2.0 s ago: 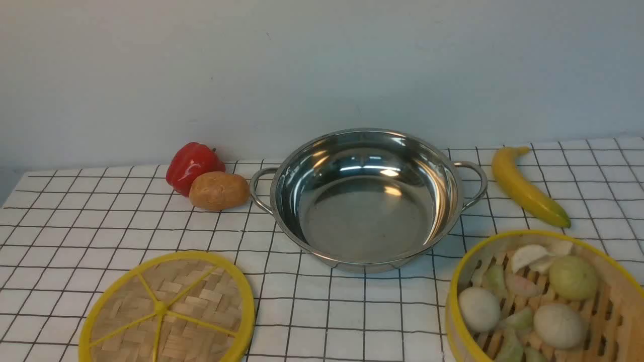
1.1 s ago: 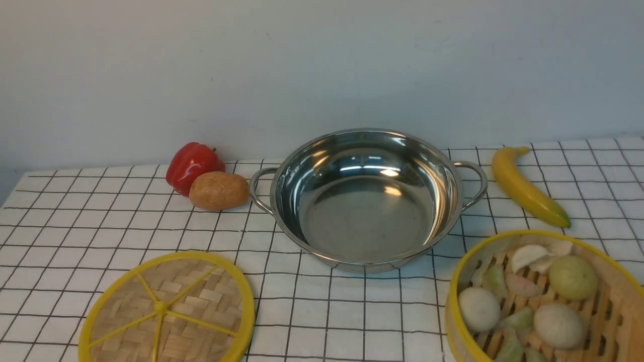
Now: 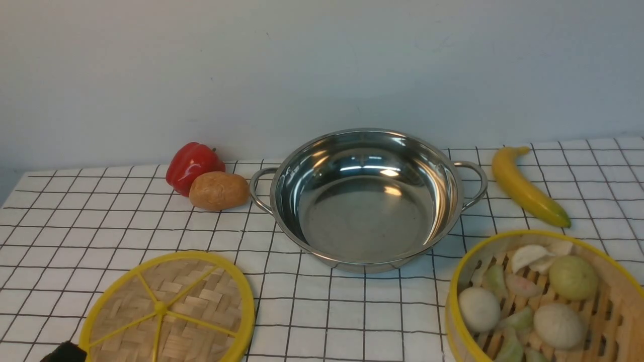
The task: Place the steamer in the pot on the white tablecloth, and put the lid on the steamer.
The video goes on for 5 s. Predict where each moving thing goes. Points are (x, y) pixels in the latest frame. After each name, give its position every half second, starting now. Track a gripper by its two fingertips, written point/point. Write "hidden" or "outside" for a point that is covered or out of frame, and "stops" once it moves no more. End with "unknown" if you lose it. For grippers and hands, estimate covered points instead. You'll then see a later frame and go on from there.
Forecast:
bamboo steamer with buns and dumplings: (547, 310) (547, 310) (547, 310) (547, 310) (547, 310) (547, 310) (547, 310) (527, 295) (447, 226) (367, 158) (367, 173)
robot's left gripper: outside/(74, 354) outside (45, 261)/(73, 257) (91, 296)/(115, 296) (98, 304)/(121, 304) (98, 304)/(122, 304) (101, 304)/(124, 303) (101, 304)/(125, 303) (102, 304)/(125, 303) (106, 303)/(129, 302) (113, 303)/(136, 300)
robot's right gripper: outside outside outside outside outside (637, 306)/outside (638, 325)/outside outside (617, 257)/(624, 258) (440, 154)/(445, 154) (430, 177)/(434, 177)

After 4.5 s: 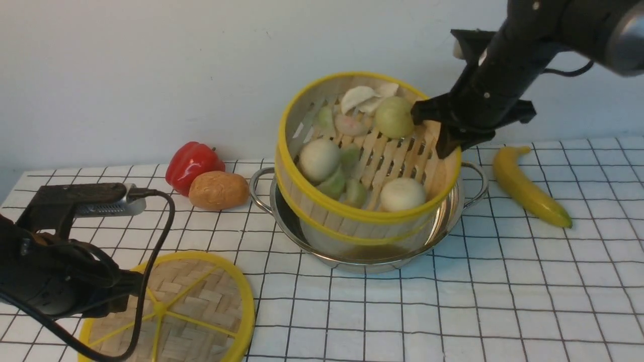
bamboo steamer with buns and dumplings: (367, 158) (367, 173) (366, 187) (366, 196) stops
yellow-rimmed woven lid: (167, 315) (167, 315) (167, 315) (167, 315) (167, 315) (167, 315) (163, 315) (252, 245) (341, 175) (359, 183) (364, 184)
robot's left gripper: (106, 303)/(129, 302) (113, 303)/(136, 300) (113, 303)/(136, 300) (113, 294)/(136, 292) (135, 282)/(157, 280) (150, 307)/(170, 304) (157, 306)/(167, 305) (146, 175)/(157, 176) (339, 148)/(348, 151) (363, 160)/(372, 165) (367, 161)/(376, 165)
robot's right gripper: (440, 154)/(445, 154) (430, 177)/(434, 177) (431, 192)/(435, 192) (414, 181)/(439, 183) (449, 64)/(487, 62) outside outside outside outside outside outside

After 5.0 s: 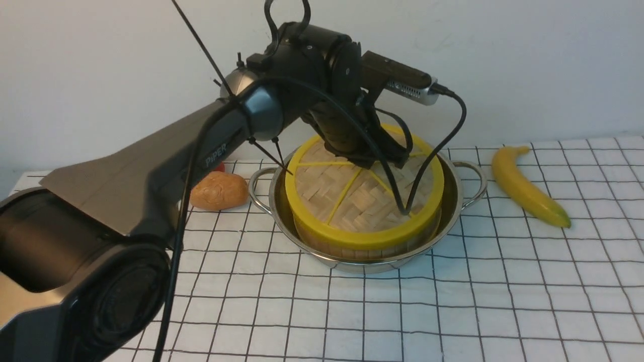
robot's left gripper: (367, 161)/(376, 165) (366, 158)/(374, 162) (366, 154)/(375, 158) (366, 157)/(374, 161) (361, 151)/(379, 159) (320, 103)/(356, 123) outside outside (55, 185)/(55, 185) (44, 275)/(45, 276) (8, 250)/(11, 252)

